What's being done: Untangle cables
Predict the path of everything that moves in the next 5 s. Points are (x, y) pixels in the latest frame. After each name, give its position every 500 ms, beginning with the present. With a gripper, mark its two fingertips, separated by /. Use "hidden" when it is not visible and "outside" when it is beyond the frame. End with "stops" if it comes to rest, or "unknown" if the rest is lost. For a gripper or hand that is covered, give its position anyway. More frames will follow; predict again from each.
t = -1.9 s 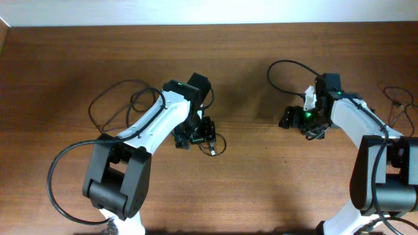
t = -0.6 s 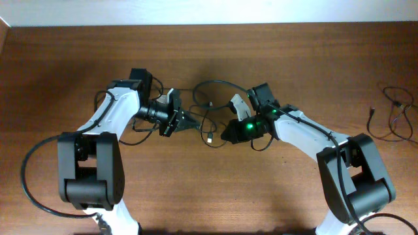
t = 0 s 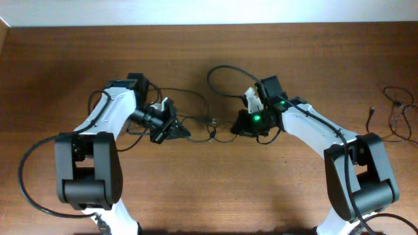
black cable with large USB plug: (171, 119) (166, 114) (161, 110) (155, 106) (153, 106) (155, 104) (191, 101) (189, 109) (194, 112) (202, 117) (203, 128)
thin black cable with small plugs: (162, 112) (160, 110) (158, 108) (155, 106) (152, 106) (155, 104) (188, 104) (190, 102) (197, 99) (212, 102) (217, 108)
robot's left gripper: (190, 135)/(190, 135) (139, 117)/(139, 117) (139, 120)/(139, 120) (131, 90)/(131, 90) (131, 89)/(131, 89) (131, 89)/(131, 89) (129, 90)/(129, 90) (121, 113)/(121, 113) (124, 123)/(124, 123) (110, 130)/(110, 130) (112, 125)/(112, 125)
robot's right gripper: (234, 131)/(234, 131) (249, 131)/(252, 132) (219, 128)/(230, 129) (190, 129)/(204, 125) (180, 129)/(192, 130) (193, 126)/(193, 126) (277, 119)/(277, 119) (245, 105)/(245, 105) (248, 63)/(249, 63) (306, 96)/(306, 96) (291, 138)/(296, 141)

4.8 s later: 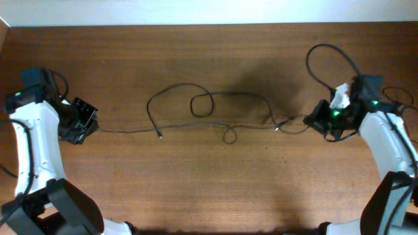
black cable with large USB plug: (199, 128) (208, 128) (210, 127) (217, 128) (218, 129) (218, 129) (217, 129) (219, 132) (223, 142) (226, 148) (224, 147)
robot's left gripper: (98, 128)/(98, 128) (137, 127)/(137, 127) (154, 126)/(154, 126) stops
robot's right gripper: (304, 122)/(304, 122) (277, 132)/(290, 139) (266, 126)/(266, 126) (281, 109)/(282, 110) (264, 127)/(270, 131) (246, 126)/(251, 132) (255, 131)/(257, 135) (256, 132)/(258, 135) (282, 156)/(290, 162) (287, 140)/(300, 142) (288, 138)/(289, 138)

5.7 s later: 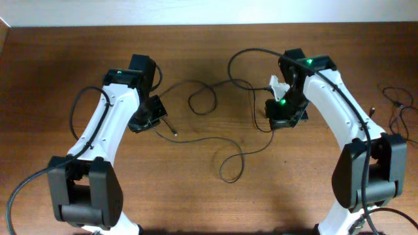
black cable with large USB plug: (218, 144) (214, 147) (214, 148) (211, 148) (199, 150) (187, 156) (187, 158) (187, 159) (186, 162) (210, 148) (314, 108)
robot's left gripper: (152, 126)/(153, 125) (152, 126)/(153, 126) (152, 126)/(153, 125) (157, 126)/(159, 126) (161, 138)/(187, 121) (89, 134)/(113, 108) stops
robot's right gripper: (272, 128)/(273, 128) (255, 171)/(256, 171) (265, 151)/(278, 153) (245, 138)/(246, 138) (213, 146)/(214, 145) (186, 151)/(188, 149) (189, 162)/(200, 140) (191, 158)/(194, 146) (188, 160)/(188, 158) (177, 144)/(177, 143) (343, 77)/(349, 78)

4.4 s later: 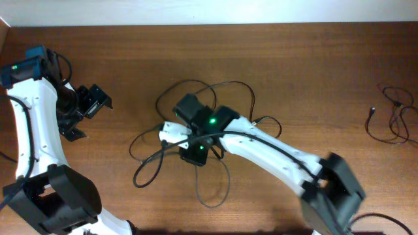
black cable with large USB plug: (184, 160) (309, 104) (336, 123) (337, 111) stops
thin black cable with small plugs: (218, 104) (218, 104) (218, 104) (218, 104) (221, 108) (227, 115) (245, 115) (284, 102) (293, 104) stops
robot's right gripper: (182, 156)/(182, 156) (319, 65)/(319, 65) (316, 94)/(339, 102) (209, 103)/(228, 93) (222, 106)/(247, 96) (243, 117)/(271, 115) (258, 125)/(258, 125) (309, 93)/(309, 93) (304, 89)/(334, 95) stops

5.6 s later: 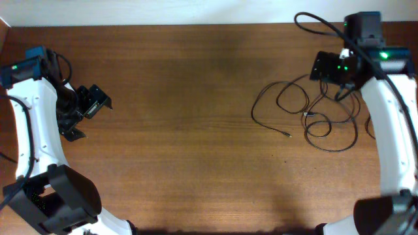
robot's left gripper: (87, 134)/(111, 108) (87, 134)/(111, 108) (87, 134)/(111, 108) (87, 134)/(111, 108) (87, 134)/(111, 108) (87, 134)/(111, 108) (87, 134)/(111, 108) (82, 132)/(107, 105) (74, 106)/(105, 83) (129, 142)/(154, 132) (122, 154)/(150, 145)
robot's right gripper: (318, 72)/(353, 81) (372, 76)/outside (398, 144)/outside (371, 184)/(415, 194) (337, 133)/(379, 132) (305, 141)/(339, 142) stops

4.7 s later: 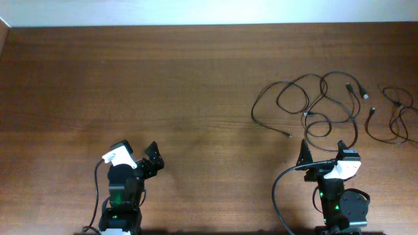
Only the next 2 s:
robot's left gripper: (129, 154)/(154, 144) (121, 143)/(155, 143) (119, 141)/(154, 144) stops

